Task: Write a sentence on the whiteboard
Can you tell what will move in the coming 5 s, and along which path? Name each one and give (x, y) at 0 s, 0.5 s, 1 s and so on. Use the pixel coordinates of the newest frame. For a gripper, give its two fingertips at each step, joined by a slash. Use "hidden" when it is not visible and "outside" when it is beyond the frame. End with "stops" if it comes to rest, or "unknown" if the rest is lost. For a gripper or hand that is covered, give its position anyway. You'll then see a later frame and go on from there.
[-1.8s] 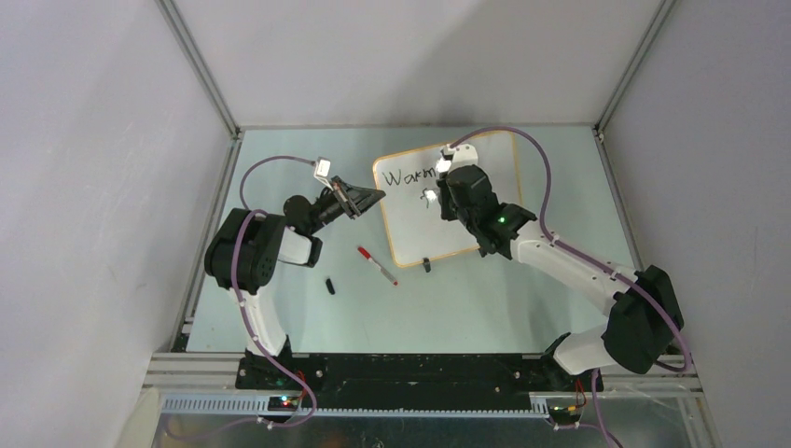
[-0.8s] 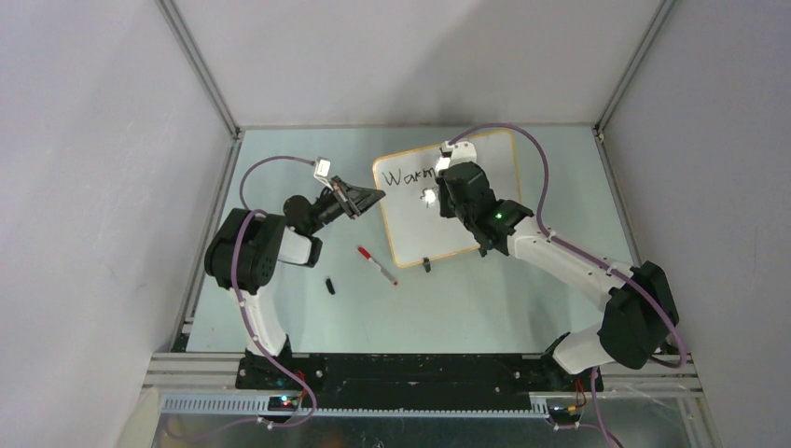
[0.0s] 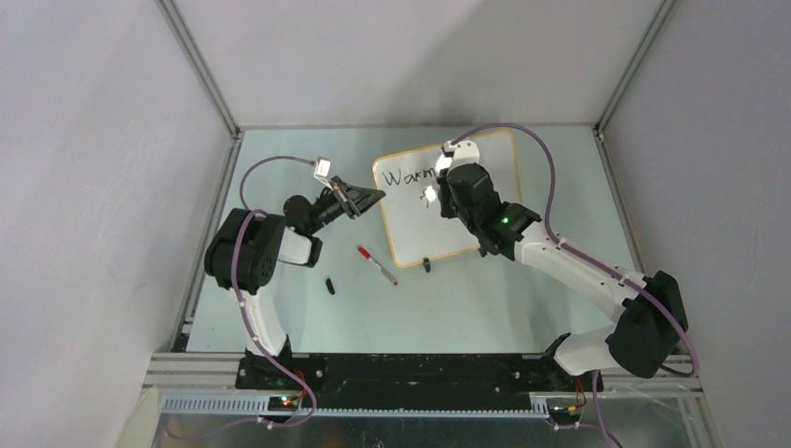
robot's right gripper: (442, 193)/(444, 193) (443, 198)/(445, 197) (444, 198)/(446, 198) (444, 198)/(446, 198) (446, 205)/(448, 204) (448, 211)/(450, 210) (451, 196)/(453, 195) stops

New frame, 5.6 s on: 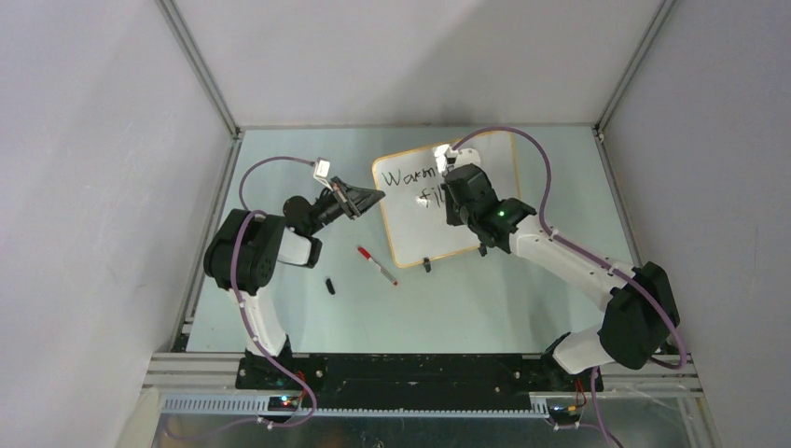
black marker: (447, 194) (456, 188) (454, 182) (453, 180) (452, 179) (453, 181) (453, 188) (456, 196) (465, 200) stops
robot's right gripper: (451, 207)/(453, 206) (456, 198)/(458, 198) (454, 192)/(456, 192) (453, 190)/(455, 189) (455, 190)/(457, 190) (455, 191)/(457, 190) (456, 202)/(458, 201) (456, 208)/(458, 207) (464, 205)/(467, 204) stops

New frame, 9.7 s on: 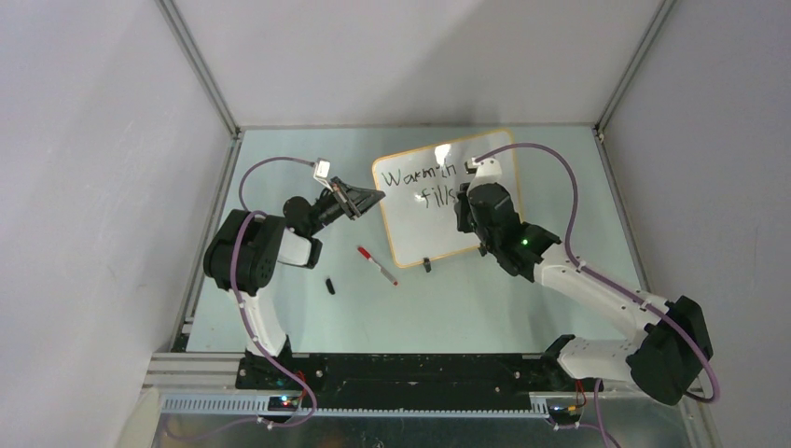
black marker: (461, 203) (461, 203) (461, 203) (466, 202) (478, 195) (481, 190) (480, 184) stops
robot's right gripper: (458, 205)/(461, 205) (458, 204)/(461, 204) (459, 204)/(462, 204) (465, 204)/(467, 204) (477, 195)/(480, 195) (477, 197)/(480, 197) (480, 192)/(482, 192) (479, 180)/(481, 180) (477, 189)/(479, 189) stops

